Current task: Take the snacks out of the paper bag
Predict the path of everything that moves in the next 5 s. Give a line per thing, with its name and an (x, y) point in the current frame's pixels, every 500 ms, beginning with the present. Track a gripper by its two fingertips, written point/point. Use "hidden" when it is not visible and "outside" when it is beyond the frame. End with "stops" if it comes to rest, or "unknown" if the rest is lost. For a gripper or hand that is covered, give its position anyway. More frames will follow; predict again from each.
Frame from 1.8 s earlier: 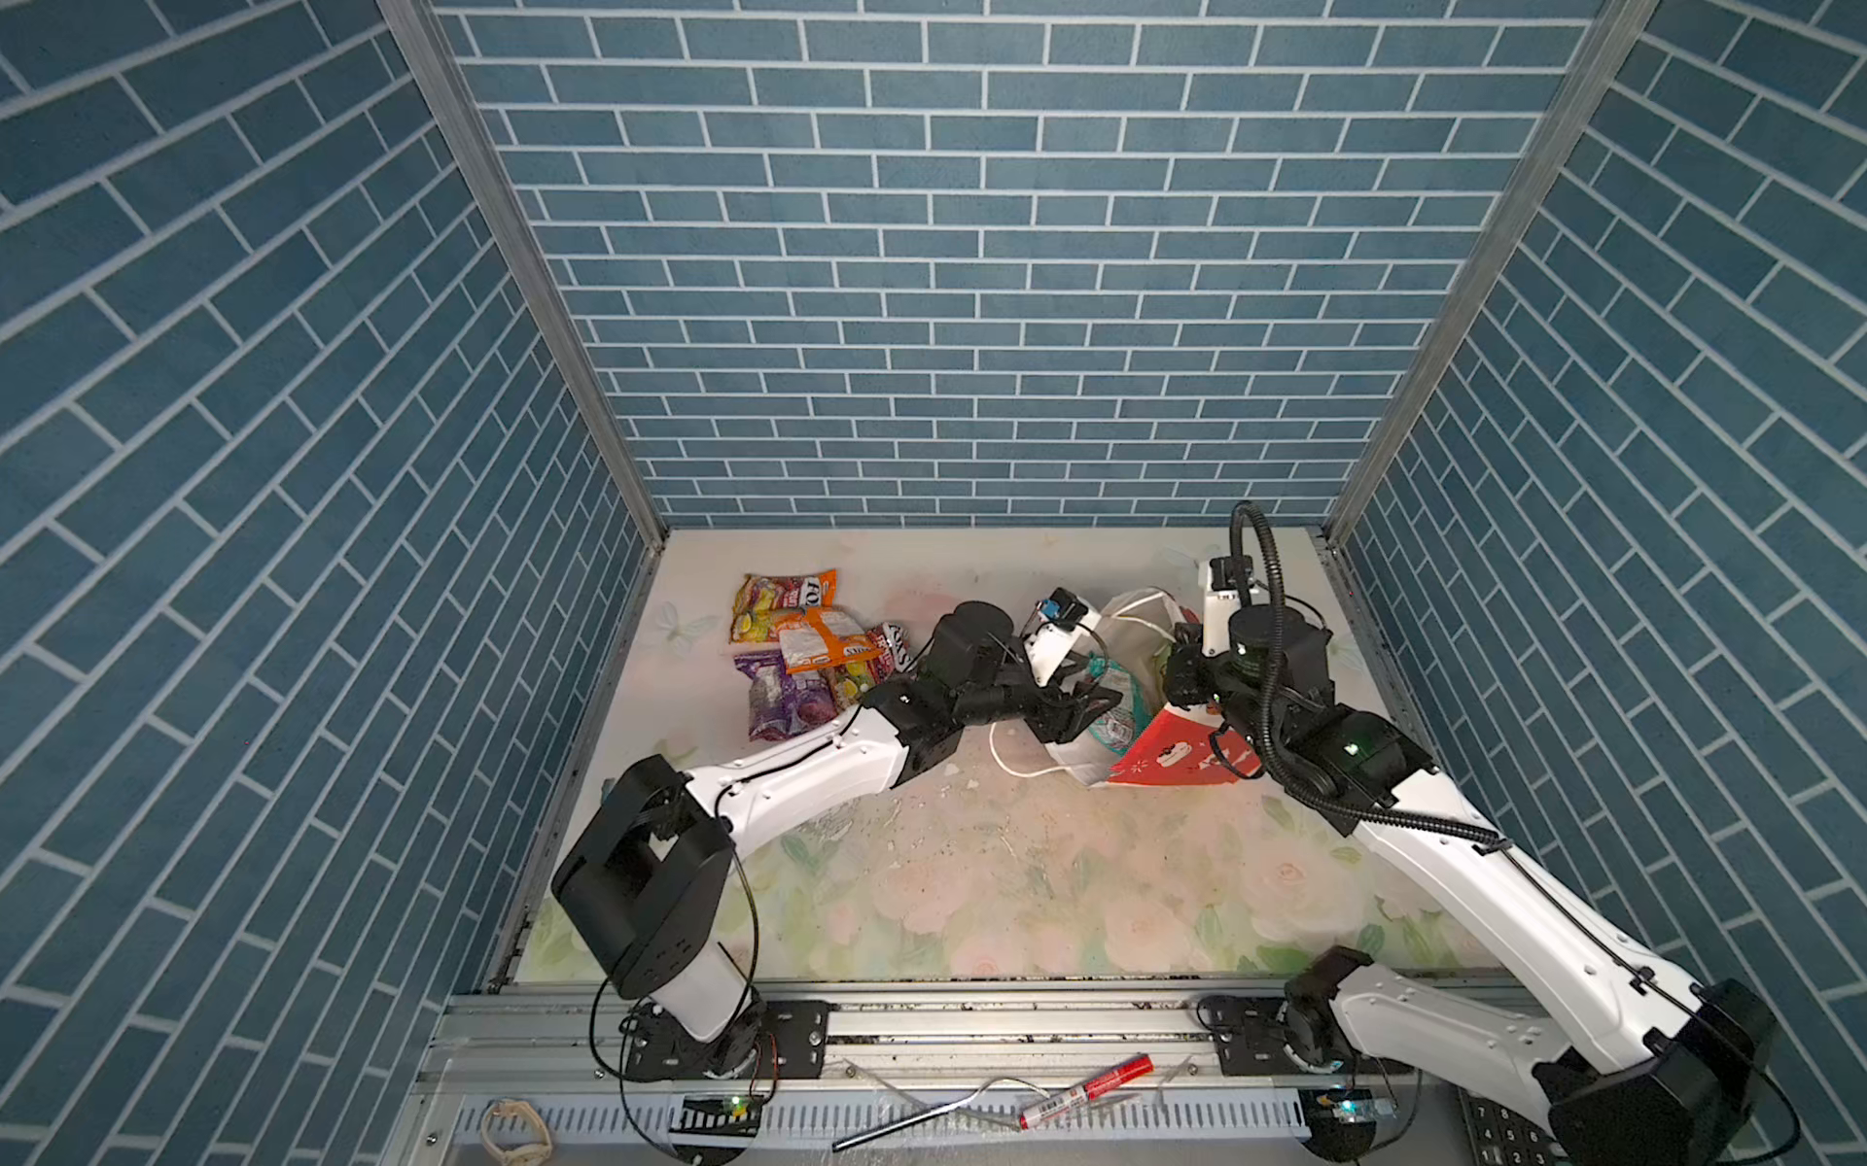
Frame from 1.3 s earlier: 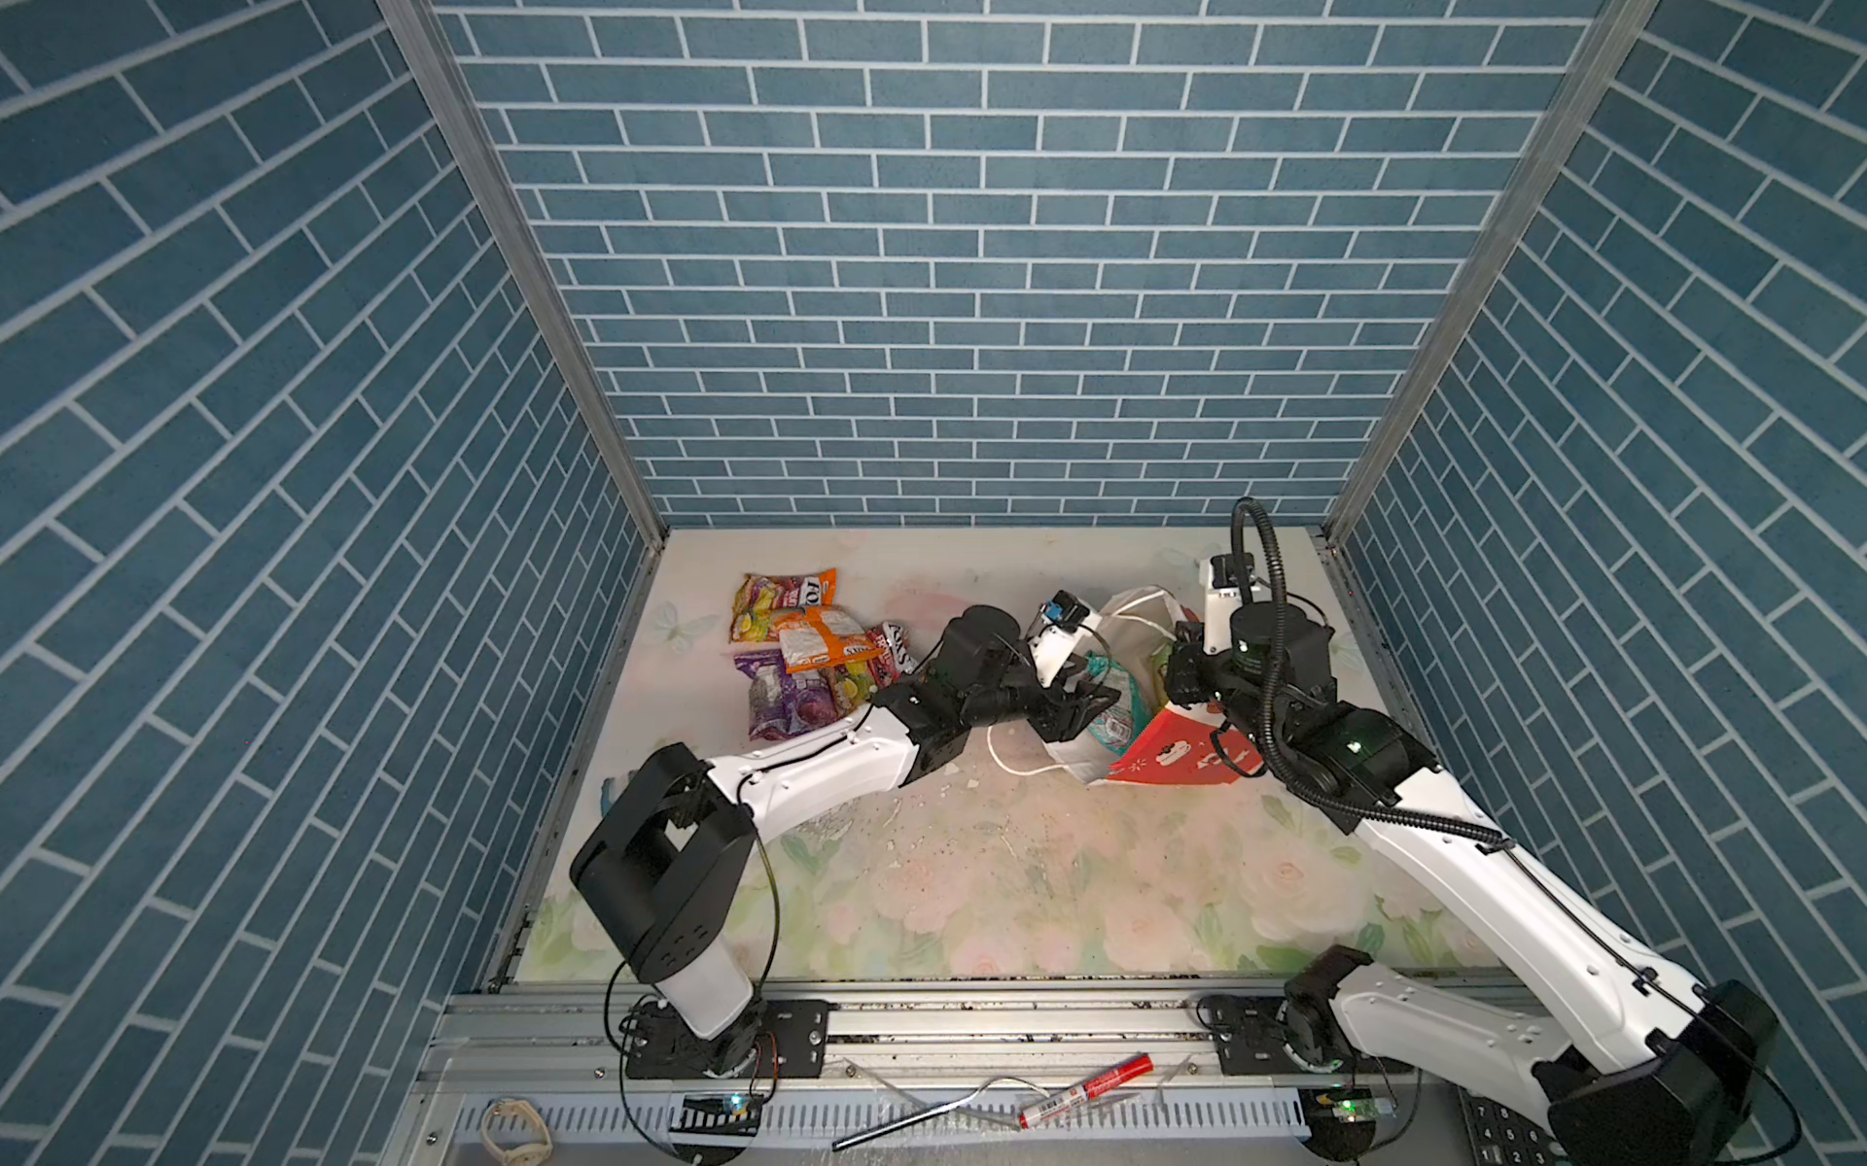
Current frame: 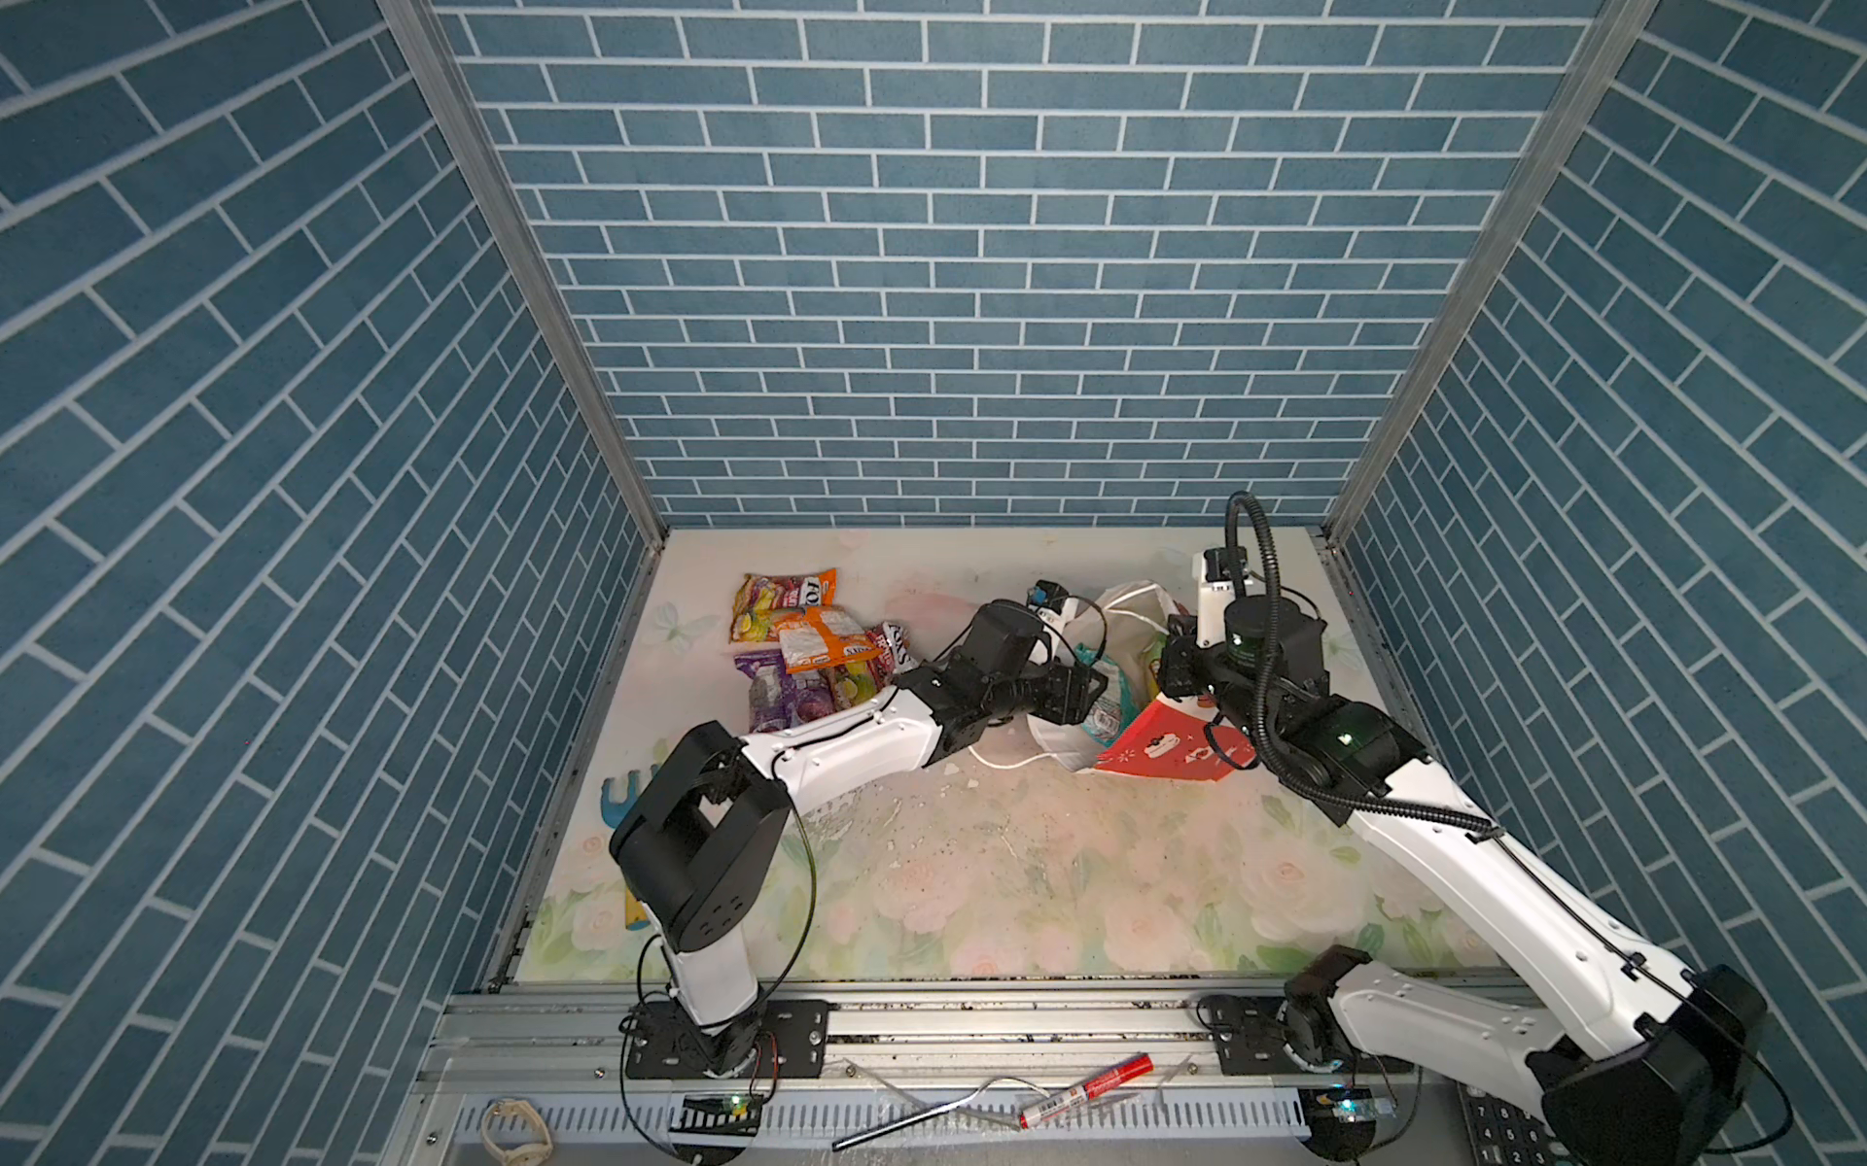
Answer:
robot's left gripper: (1066, 670)/(1107, 684) (1063, 678)/(1108, 689) (1074, 693)/(1113, 699) (1082, 695)/(1114, 699) stops

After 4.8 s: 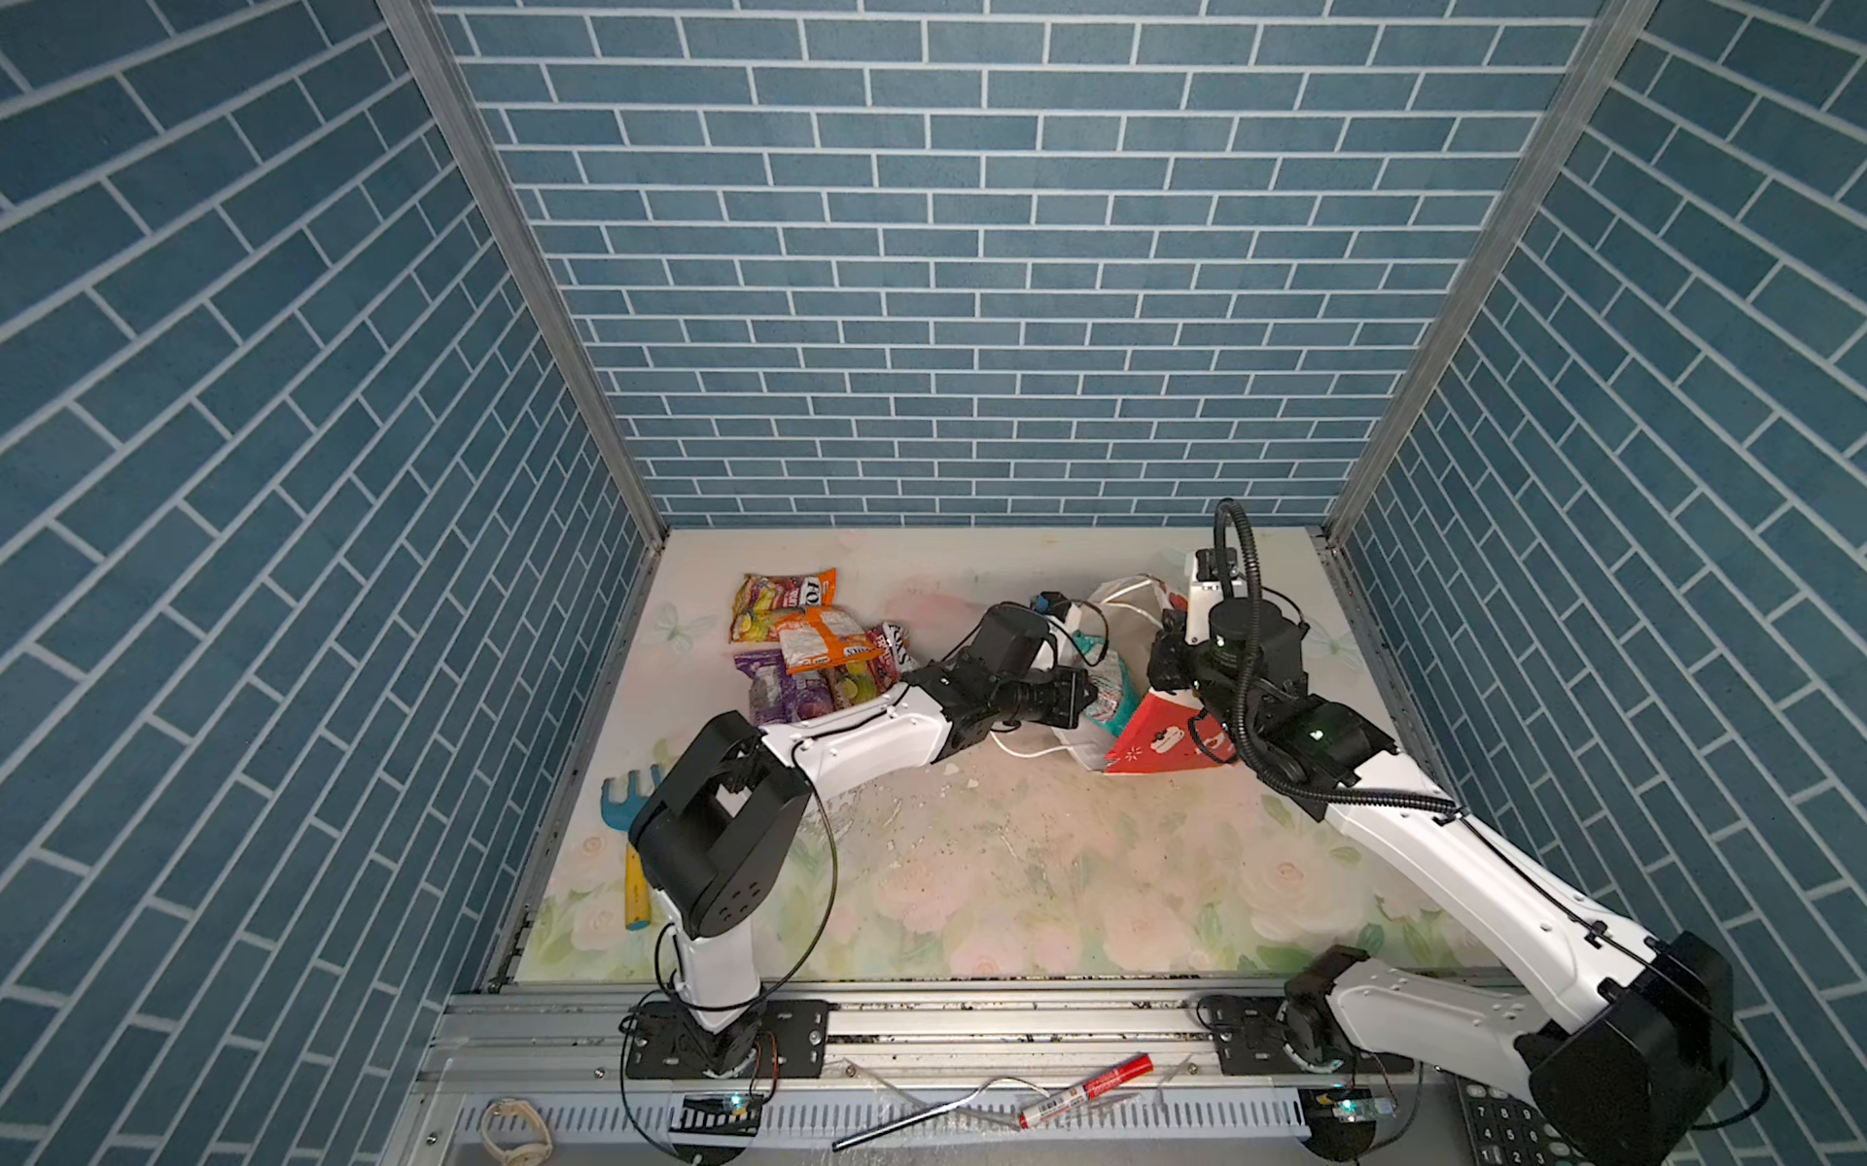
red and white paper bag: (1149, 691) (1151, 692) (1152, 693) (1152, 694) (1152, 694) (1152, 694) (1155, 696) (1163, 706) (1174, 716) stops
teal snack packet: (1103, 682) (1098, 680) (1093, 677) (1088, 671) (1079, 659) (1065, 650) (1028, 625) (941, 592) (888, 581) (883, 595) (884, 603)
robot's left gripper: (1095, 692)/(1096, 693) (1089, 691)/(1091, 691) (1088, 684)/(1089, 684) (1089, 668)/(1091, 668) (1074, 649)/(1075, 649) (1056, 641)/(1057, 641) (1026, 614)/(1028, 615) (932, 575)/(934, 575) (878, 549)/(879, 548) (868, 577)/(876, 577) (844, 549)/(918, 551)
robot's right gripper: (1166, 614)/(1168, 614) (1168, 616)/(1169, 616) (1170, 623)/(1171, 623) (1170, 623)/(1172, 623) (1169, 624)/(1171, 624) (1169, 627)/(1170, 627) (1168, 629)/(1170, 629) (1179, 644)/(1180, 644) (1178, 657)/(1179, 657) stops

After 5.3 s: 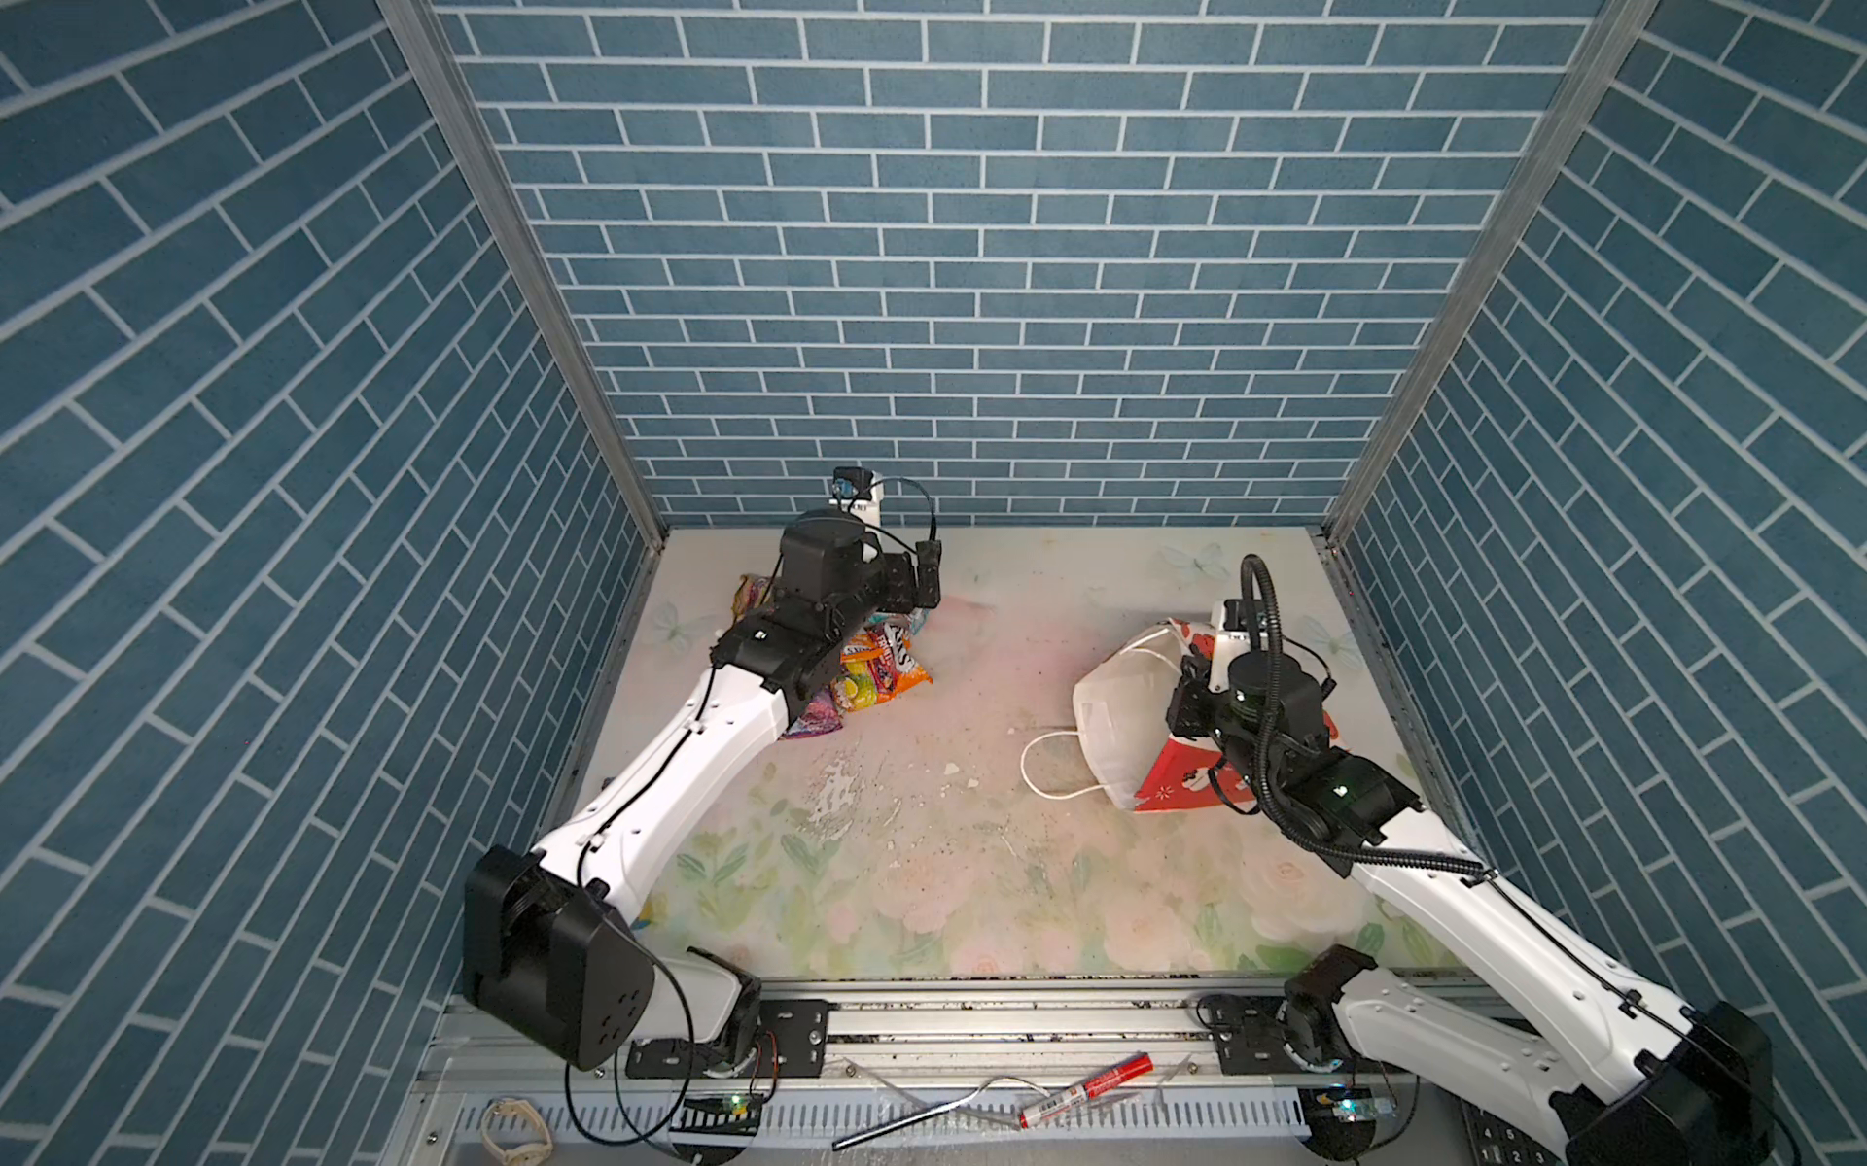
red and white paper bag: (1178, 720) (1158, 712) (1142, 703) (1131, 690) (1121, 685) (1120, 685) (1120, 691) (1119, 705) stops
green Lay's chips bag: hidden hidden (1158, 685) (1143, 677) (1133, 671) (1132, 670) (1128, 670) stops
robot's left gripper: (861, 542)/(938, 547) (856, 570)/(931, 581) (892, 613)/(959, 621) (907, 612)/(969, 620) (950, 622)/(1001, 637) (1038, 662)/(1072, 678) (1082, 684)/(1116, 704) (1087, 675)/(1122, 698) (1089, 679)/(1120, 700) (1093, 676)/(1128, 693) (1105, 676)/(1146, 693)
robot's right gripper: (1185, 661)/(1186, 661) (1179, 640)/(1180, 640) (1167, 632)/(1168, 632) (1155, 617)/(1156, 617) (1137, 616)/(1138, 616) (1135, 618)/(1137, 617) (1129, 622)/(1130, 622) stops

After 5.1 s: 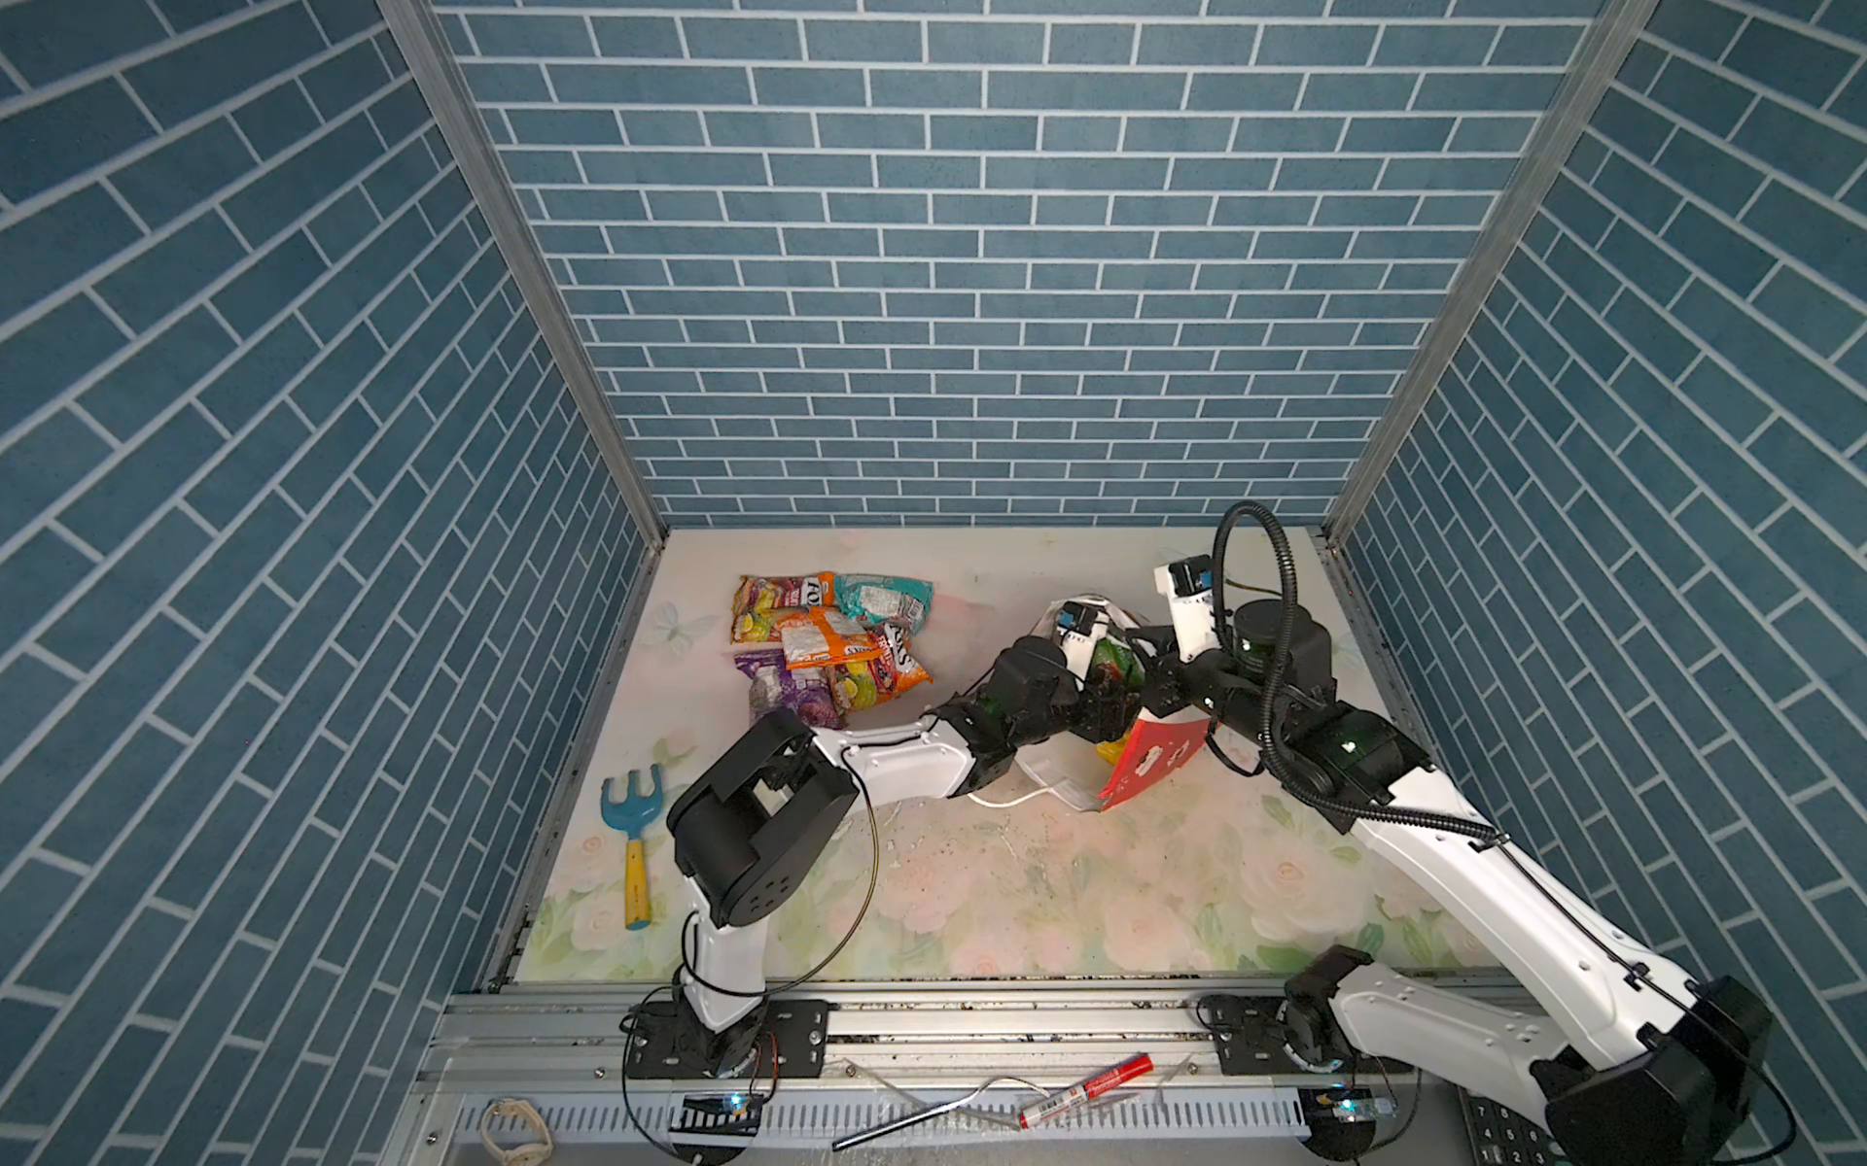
red and white paper bag: (1117, 708) (1117, 703) (1117, 700) (1118, 700) (1119, 702) (1120, 703) (1120, 699) (1120, 690) (1124, 676) stops
robot's left gripper: (1107, 676)/(1148, 693) (1097, 653)/(1149, 662) (1095, 652)/(1158, 658) (1110, 654)/(1155, 661) (1137, 657)/(1139, 657) (1124, 660)/(1125, 660) (1111, 660)/(1112, 660) (1095, 651)/(1136, 658) (1120, 645)/(1172, 650) (1148, 631)/(1167, 634) (1148, 638)/(1149, 638)

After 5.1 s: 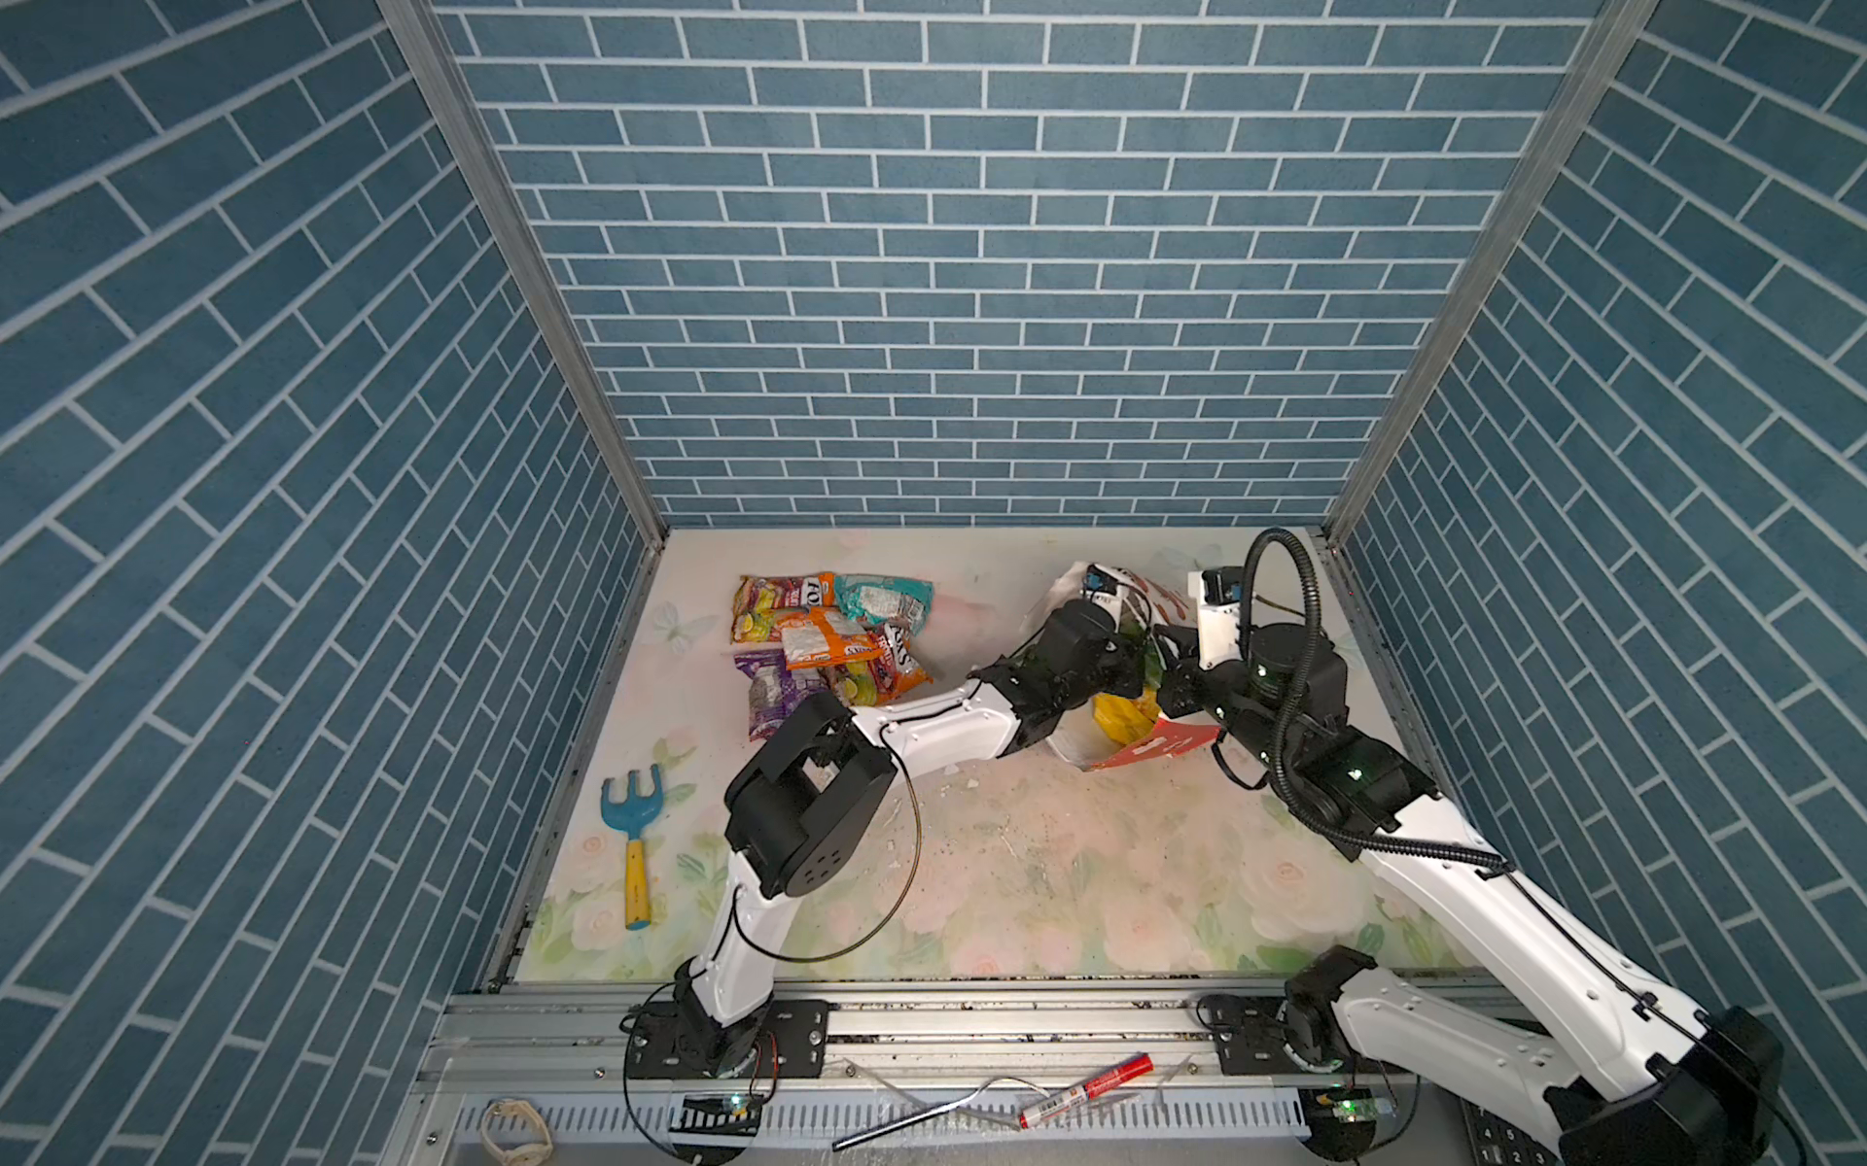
green Lay's chips bag: (1135, 650) (1126, 648) (1120, 642) (1114, 633) (1108, 624) (1107, 617) (1109, 610) (1111, 603) (1116, 592) (1120, 580) (1124, 566)
yellow snack bag: (1126, 711) (1103, 701) (1090, 693) (1085, 686) (1079, 679) (1077, 674) (1077, 670) (1077, 666) (1082, 662) stops
robot's left gripper: (1140, 640)/(1141, 640) (1097, 626)/(1099, 626) (1090, 619)/(1092, 619) (1084, 600)/(1085, 600) (1072, 595)/(1073, 595) (1070, 585)/(1071, 585) (1077, 578)/(1078, 578) (1088, 557)/(1088, 557) (1090, 558)/(1091, 558) (1103, 532)/(1104, 532) (1106, 518)/(1107, 518)

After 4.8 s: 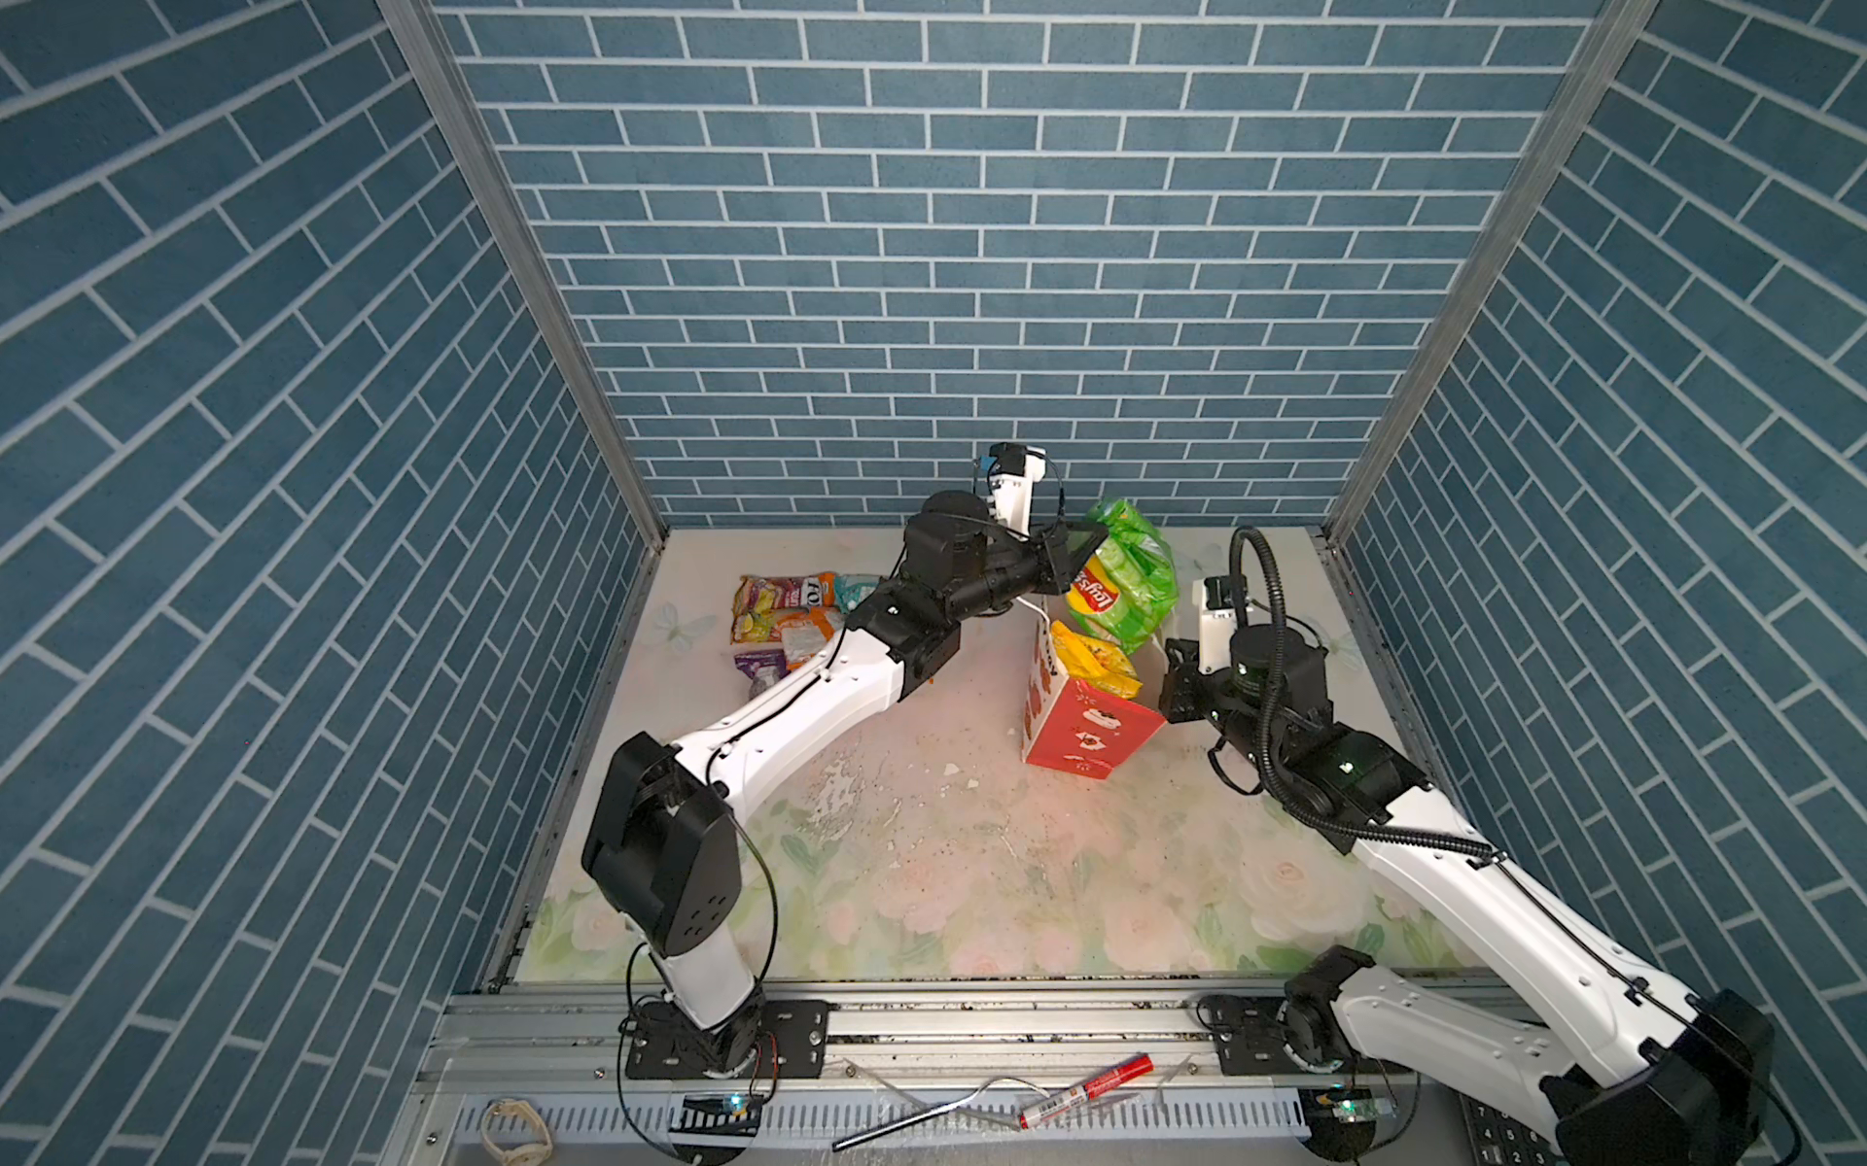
green Lay's chips bag: (1120, 574) (1127, 558) (1131, 542) (1131, 513) (1122, 477) (1088, 452) (975, 427) (862, 480) (786, 547) (740, 583) (730, 626)
yellow snack bag: (1094, 665) (1099, 665) (1103, 665) hidden hidden hidden (1094, 705) (1110, 704) (1126, 703) (1117, 701) (1110, 700)
robot's left gripper: (1102, 527)/(1103, 527) (1108, 501)/(1109, 501) (1113, 486)/(1114, 486) (1110, 464)/(1111, 463) (1089, 424)/(1090, 424) (1070, 388)/(1071, 388) (945, 371)/(947, 370) (817, 405)/(819, 405) (756, 488)/(758, 487) (693, 540)/(694, 540) (690, 577)/(691, 576)
robot's right gripper: (1168, 645)/(1170, 644) (1168, 645)/(1170, 644) (1169, 644)/(1170, 644) (1171, 641)/(1172, 641) (1171, 640)/(1172, 640) (1178, 648)/(1179, 648) (1176, 643)/(1178, 643) (1179, 604)/(1180, 604) (1164, 607)/(1165, 607) stops

